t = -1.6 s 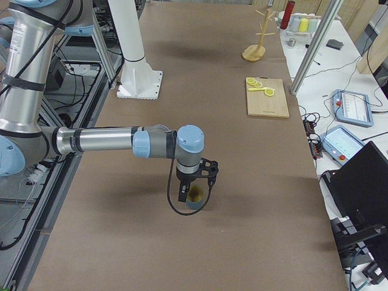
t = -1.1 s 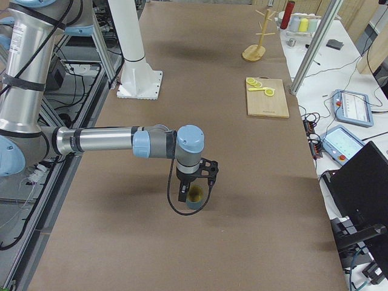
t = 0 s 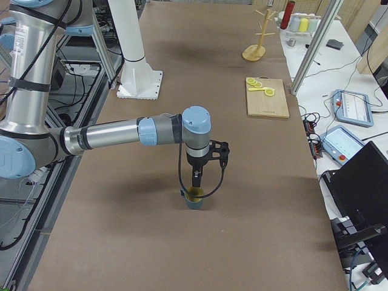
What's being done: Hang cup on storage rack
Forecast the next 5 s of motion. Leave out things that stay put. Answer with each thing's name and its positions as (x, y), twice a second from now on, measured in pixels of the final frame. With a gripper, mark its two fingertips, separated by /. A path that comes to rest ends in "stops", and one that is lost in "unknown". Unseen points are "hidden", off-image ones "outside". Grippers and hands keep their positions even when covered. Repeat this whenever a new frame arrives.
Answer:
blue cup with yellow interior: (194, 198) (194, 198) (194, 198) (194, 198) (196, 195) (198, 192) (201, 189) (211, 168) (225, 139) (227, 113) (228, 97)
robot's right gripper: (200, 165)/(198, 185) (199, 166)/(198, 186) (201, 181)/(199, 201) (200, 191)/(198, 211) (196, 194)/(194, 211) (193, 200)/(192, 207) (198, 197)/(197, 198) (218, 171)/(218, 172) (224, 141)/(224, 141) (224, 113)/(224, 113) (218, 88)/(217, 88)

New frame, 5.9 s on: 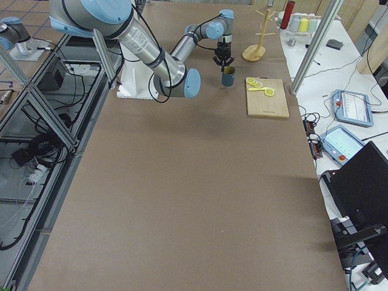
robot's left gripper: outside outside outside outside outside outside outside/(220, 4) (232, 10)/(223, 13) (239, 23)/(229, 26) (239, 38)/(228, 41) (231, 52)/(223, 55)
robot's right gripper: (223, 73)/(222, 72) (218, 73)/(217, 73) (218, 73)/(214, 73) (233, 68)/(219, 71) (245, 85)/(233, 92) (250, 115)/(243, 126) (242, 152)/(241, 167) (222, 188)/(224, 209) (207, 195)/(208, 217) stops

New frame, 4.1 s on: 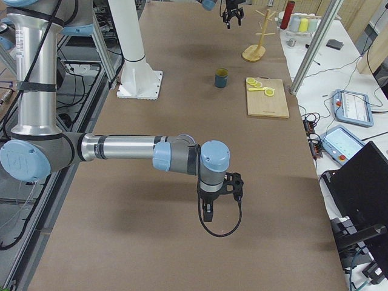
robot's left gripper: (240, 27)/(229, 30) (238, 40)/(228, 44) (230, 53)/(222, 57) (222, 63)/(215, 68) (224, 64)/(218, 70) (226, 69)/(221, 73) (226, 72)/(222, 76) stops

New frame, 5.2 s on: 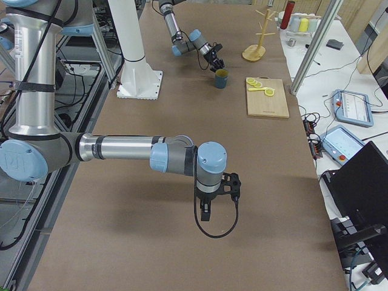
blue cup with yellow interior: (221, 78) (224, 76) (226, 73) (233, 66) (243, 55) (253, 44) (265, 34) (272, 27) (274, 23) stops
robot's left gripper: (226, 75)/(224, 76) (226, 75)/(226, 75) (228, 73)/(228, 73) (231, 71)/(231, 70) (238, 62)/(239, 62) (248, 54)/(248, 54) (260, 45)/(260, 45) (268, 37)/(269, 36) (269, 34)/(270, 34) stops

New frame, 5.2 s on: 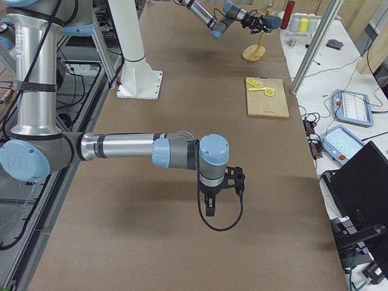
robot's left gripper: (268, 33)/(268, 32) (266, 36)/(266, 35) (263, 38)/(264, 38) (260, 40)/(264, 33) (255, 40)/(262, 28) (253, 38)/(260, 25) (247, 33)/(255, 21) (236, 27)/(244, 14) (226, 26)/(227, 16) (225, 28)/(221, 25) (227, 23)/(220, 25)

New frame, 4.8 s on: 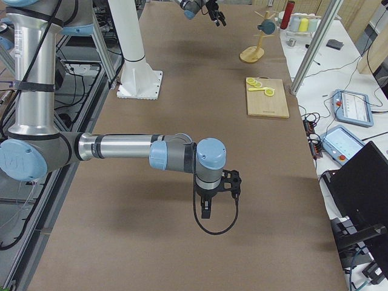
robot's left gripper: (226, 26)/(219, 26) (229, 16)/(222, 20) (230, 13)/(223, 18) (227, 10)/(221, 16) (223, 7)/(218, 13) (218, 3)/(214, 8) outside/(210, 5) outside/(208, 2) stops

